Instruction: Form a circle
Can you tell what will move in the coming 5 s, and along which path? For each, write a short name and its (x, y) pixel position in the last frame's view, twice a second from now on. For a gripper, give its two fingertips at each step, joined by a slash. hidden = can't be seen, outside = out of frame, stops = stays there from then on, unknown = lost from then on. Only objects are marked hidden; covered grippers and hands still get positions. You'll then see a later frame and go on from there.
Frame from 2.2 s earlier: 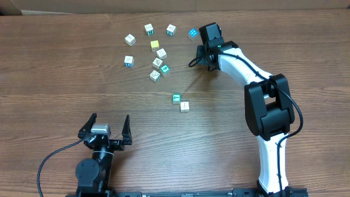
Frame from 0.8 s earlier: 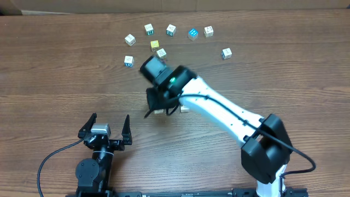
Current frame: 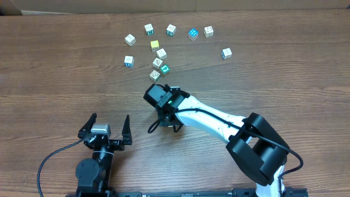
robot's right gripper: (172, 119)/(176, 119) (172, 118)/(184, 118) (175, 120)/(181, 119) (175, 118)/(181, 117) (174, 119)/(187, 118) (181, 58)/(196, 59) (217, 40)/(236, 42) (223, 45)/(238, 45) (225, 46)/(238, 46) (225, 50)/(234, 50) (227, 53)/(232, 53)

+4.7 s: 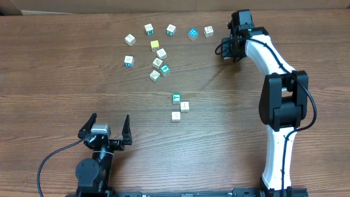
white block with blue side: (226, 54) (223, 51) hidden hidden (153, 112) (153, 112) (153, 111) (153, 111) hidden hidden hidden
robot's right gripper: (225, 51)/(234, 51) (226, 54)/(231, 54) (185, 44)/(190, 44) (137, 84)/(142, 82) (147, 105)/(152, 104) (155, 108)/(160, 107) (160, 106)/(166, 105) (160, 107)/(168, 106) (151, 99)/(158, 98) (151, 105)/(152, 105) (157, 107)/(158, 107)

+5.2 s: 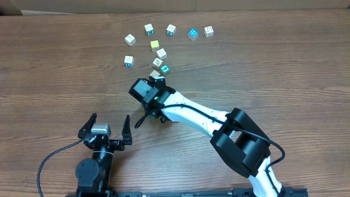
robot's right gripper: (160, 107)/(161, 107) (162, 105)/(163, 105) (162, 108)/(163, 107) (174, 121)/(174, 121) (176, 129)/(176, 129) (176, 124)/(176, 124) (174, 124)/(174, 124) (197, 82)/(223, 88) (213, 75)/(239, 83) (214, 67)/(240, 76) (239, 65)/(267, 69)

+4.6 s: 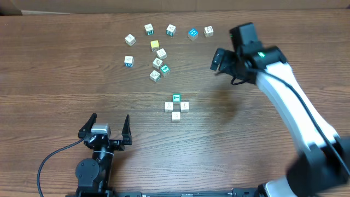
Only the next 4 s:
robot's right gripper: (216, 61)/(242, 70) (245, 77)/(273, 80) (251, 105)/(276, 107) (249, 110)/(274, 110) stops

